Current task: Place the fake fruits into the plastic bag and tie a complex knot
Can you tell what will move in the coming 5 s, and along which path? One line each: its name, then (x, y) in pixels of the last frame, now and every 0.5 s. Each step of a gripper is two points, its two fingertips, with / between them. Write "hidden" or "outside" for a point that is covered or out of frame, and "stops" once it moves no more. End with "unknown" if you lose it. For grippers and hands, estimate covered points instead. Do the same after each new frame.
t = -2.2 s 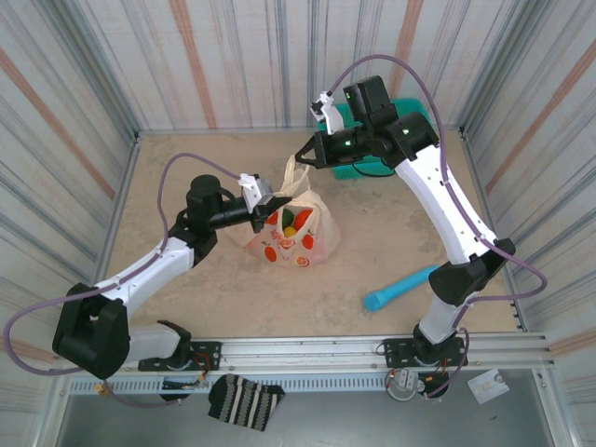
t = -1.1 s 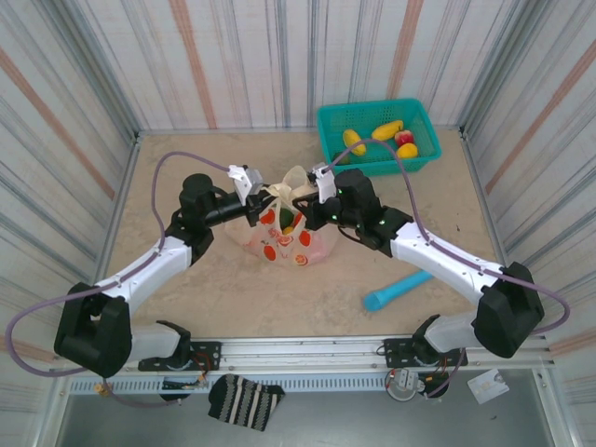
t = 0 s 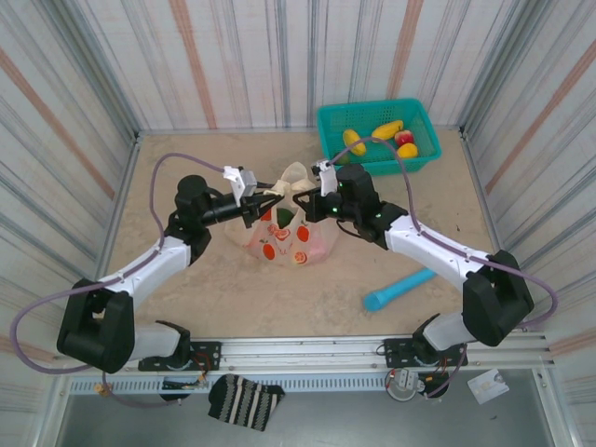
robot's left gripper: (280, 188)/(283, 196) (280, 181)/(286, 193) (292, 190)/(292, 190) (287, 193)/(287, 194) (285, 192)/(285, 192) (284, 194)/(284, 194) (284, 194)/(284, 194) (284, 195)/(285, 195) (282, 190)/(288, 204) (268, 182)/(277, 199) (274, 156)/(281, 168)
robot's right gripper: (295, 198)/(295, 198) (291, 194)/(291, 194) (289, 196)/(289, 196) (303, 194)/(315, 185) (291, 209)/(297, 179) (283, 199)/(283, 184) (283, 200)/(283, 200) (281, 199)/(281, 196) (286, 191)/(286, 191) (291, 184)/(291, 184) (289, 183)/(289, 183)

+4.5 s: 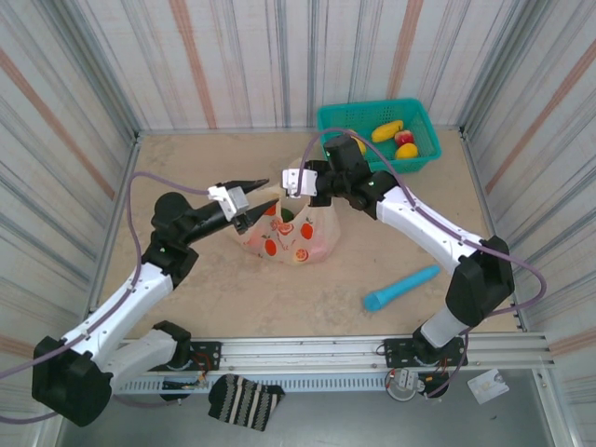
robot's left gripper: (268, 182)/(277, 199) (274, 157)/(282, 168) (286, 170)/(288, 181) (293, 180)/(294, 192) (292, 177)/(294, 190) (288, 178)/(291, 191) (289, 185)/(292, 200) (272, 169)/(277, 186) (290, 179)/(293, 195) (296, 184)/(298, 196) (298, 188)/(298, 188)

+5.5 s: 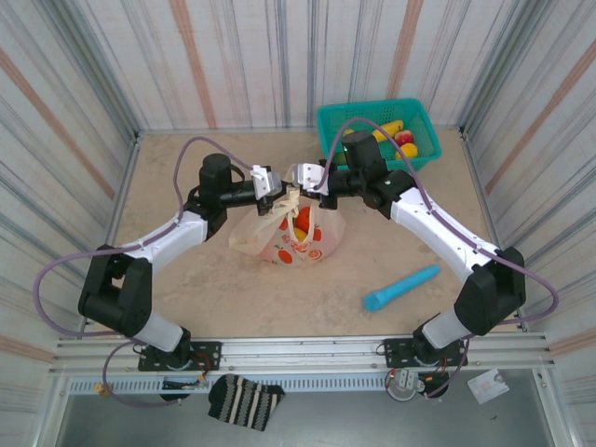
translucent plastic bag with fruit print: (291, 223) (290, 223) (289, 223) (288, 223) (288, 223) (287, 221) (286, 218) (286, 215) (290, 212) (298, 207) (307, 203)
robot's left gripper: (298, 187)/(298, 187) (298, 189)/(298, 189) (298, 191)/(298, 191) (298, 191)/(298, 191) (297, 192)/(297, 193) (296, 190)/(296, 190) (283, 177)/(283, 178) (274, 168)/(274, 169) (279, 150)/(279, 150) (257, 144)/(257, 145) (226, 162)/(226, 162)
robot's right gripper: (292, 193)/(292, 186) (297, 194)/(298, 181) (312, 198)/(316, 189) (294, 216)/(302, 204) (288, 217)/(293, 210) (291, 211)/(291, 211) (316, 214)/(316, 214) (327, 192)/(327, 192) (333, 176)/(333, 176) (353, 181)/(353, 181) (379, 187)/(379, 187)

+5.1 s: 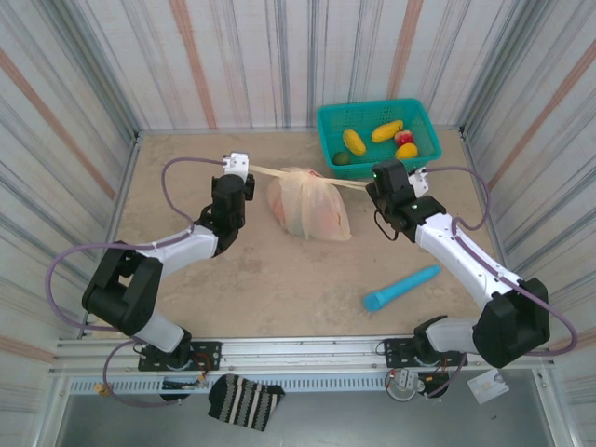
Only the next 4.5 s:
robot's left gripper: (230, 165)/(230, 165) (243, 168)/(243, 168) (247, 183)/(249, 183) (228, 177)/(261, 183) (156, 177)/(194, 171) (175, 203)/(206, 202) (185, 209)/(215, 210) stops
robot's right gripper: (384, 190)/(384, 190) (392, 193)/(392, 193) (373, 189)/(373, 189) (373, 175)/(396, 186) (417, 178)/(449, 194) (406, 196)/(438, 201) (403, 194)/(434, 199) (395, 206)/(425, 209) stops

